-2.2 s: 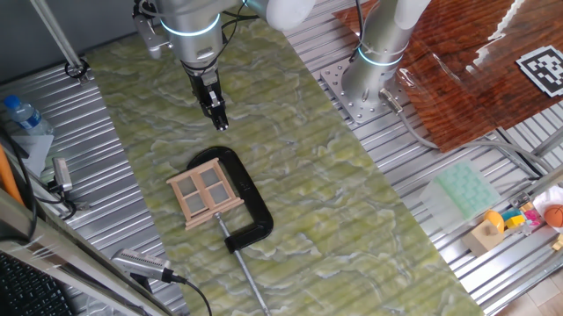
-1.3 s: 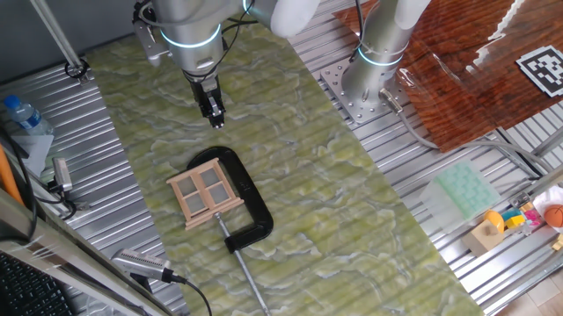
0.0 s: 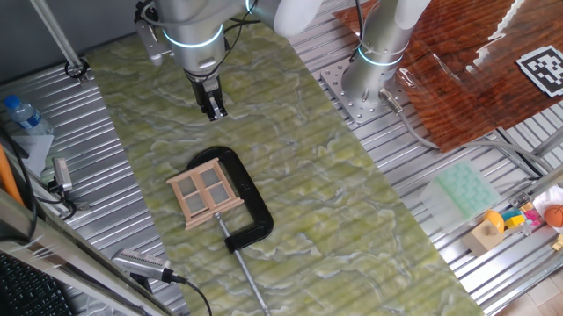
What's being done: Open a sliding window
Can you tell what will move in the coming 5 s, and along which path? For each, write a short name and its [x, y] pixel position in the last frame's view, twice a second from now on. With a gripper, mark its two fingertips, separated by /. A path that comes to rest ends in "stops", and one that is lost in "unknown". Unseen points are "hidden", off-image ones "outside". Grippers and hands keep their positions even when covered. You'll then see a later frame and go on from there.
gripper: [213, 117]/[213, 117] [213, 119]/[213, 119] [213, 120]/[213, 120] [212, 124]/[212, 124] [215, 128]/[215, 128] [214, 135]/[214, 135] [213, 139]/[213, 139] [213, 143]/[213, 143] [213, 149]/[213, 149] [207, 159]/[207, 159] [199, 170]/[199, 170]

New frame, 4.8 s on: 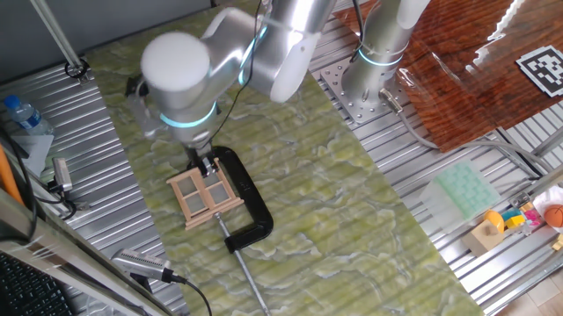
gripper: [202, 169]/[202, 169] [193, 170]/[193, 170] [190, 175]/[190, 175] [191, 178]/[191, 178] [192, 180]/[192, 180] [191, 181]/[191, 181] [191, 181]/[191, 181] [192, 178]/[192, 178] [190, 179]/[190, 179] [188, 183]/[188, 183] [188, 184]/[188, 184]

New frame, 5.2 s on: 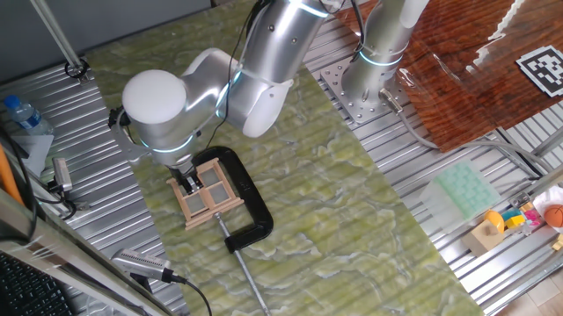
gripper: [188, 184]/[188, 184] [188, 186]/[188, 186] [188, 188]/[188, 188] [187, 191]/[187, 191] [188, 191]/[188, 191] [188, 192]/[188, 192] [189, 192]/[189, 192] [189, 193]/[189, 193] [190, 195]/[190, 195] [194, 198]/[194, 198] [197, 191]/[197, 191]

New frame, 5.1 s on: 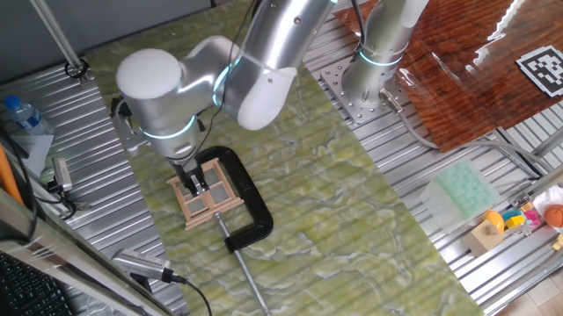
gripper: [197, 189]/[197, 189] [185, 184]/[185, 184] [181, 183]/[181, 183] [184, 187]/[183, 186] [188, 195]/[180, 179] [193, 200]/[179, 172] [195, 204]/[181, 174] [195, 205]/[181, 176] [197, 208]/[183, 178] stops

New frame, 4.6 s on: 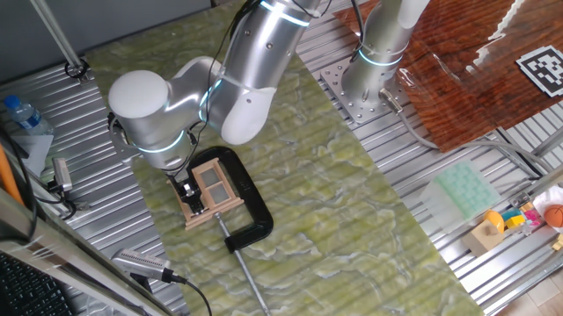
gripper: [199, 210]/[184, 181] [199, 210]/[184, 181] [199, 210]/[184, 182] [201, 210]/[185, 183] [202, 211]/[187, 184] [202, 211]/[187, 184] [203, 212]/[188, 184] [204, 211]/[188, 183] [204, 209]/[188, 183] [198, 201]/[187, 184] [189, 189]/[188, 188]

